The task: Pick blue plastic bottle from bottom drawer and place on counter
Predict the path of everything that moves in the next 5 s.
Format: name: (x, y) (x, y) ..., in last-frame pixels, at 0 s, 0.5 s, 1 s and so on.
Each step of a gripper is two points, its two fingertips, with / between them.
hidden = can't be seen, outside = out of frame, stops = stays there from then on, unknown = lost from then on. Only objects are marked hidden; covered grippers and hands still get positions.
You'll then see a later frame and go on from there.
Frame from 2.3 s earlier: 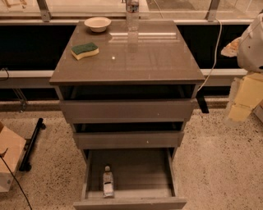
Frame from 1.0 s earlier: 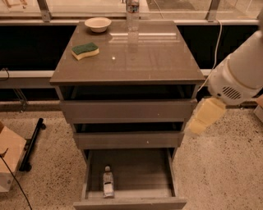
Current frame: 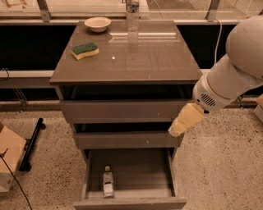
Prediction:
robot gripper: (172, 134)/(205, 92) (157, 135)/(195, 103) (151, 135)/(191, 107) (150, 136)/(190, 110) (143, 137)/(183, 118) (136, 137)/(176, 125) (132, 138)/(172, 130) (127, 141)/(167, 139) (127, 151)/(164, 153) (124, 152)/(161, 156) (119, 156)/(155, 161)

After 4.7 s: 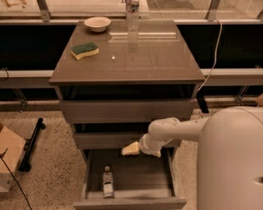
robot gripper: (122, 153)/(159, 156) (118, 158)/(153, 163) (113, 164)/(147, 169) (113, 163)/(146, 169) (111, 162)/(144, 169) (109, 163)/(141, 170) (106, 165)/(137, 174) (104, 166)/(134, 177) (102, 168)/(131, 180) (99, 171)/(127, 183) (95, 175)/(124, 186)

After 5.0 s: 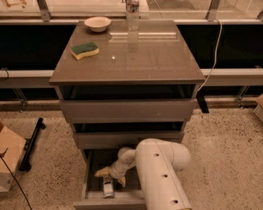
clear plastic bottle with white cap and bluish label: (108, 182) (107, 183) (106, 183) (107, 183) (110, 181) (118, 176) (127, 174) (136, 173) (145, 166) (151, 159) (153, 155)
robot gripper: (95, 175)/(124, 186) (98, 178)/(119, 187) (100, 182)/(113, 187) (101, 181)/(114, 187) (104, 178)/(117, 185) (112, 172)/(124, 179) (120, 171)/(131, 178) (128, 171)/(138, 176) (136, 164)/(144, 166) (142, 159)/(148, 159) (143, 155)/(150, 154)

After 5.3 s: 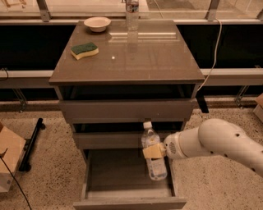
clear plastic bottle with white cap and bluish label: (154, 152) (154, 136) (155, 111) (154, 89) (153, 80) (152, 69) (149, 50) (144, 35) (140, 32) (140, 33) (141, 37)
robot gripper: (144, 153)/(151, 151) (144, 140)/(151, 135) (143, 118)/(150, 110) (142, 96)/(150, 87) (141, 87)/(149, 78) (140, 75)/(147, 67) (138, 56)/(145, 48) (134, 41)/(141, 34) (130, 38)/(137, 31) (131, 40)/(139, 33) (132, 43)/(141, 36)

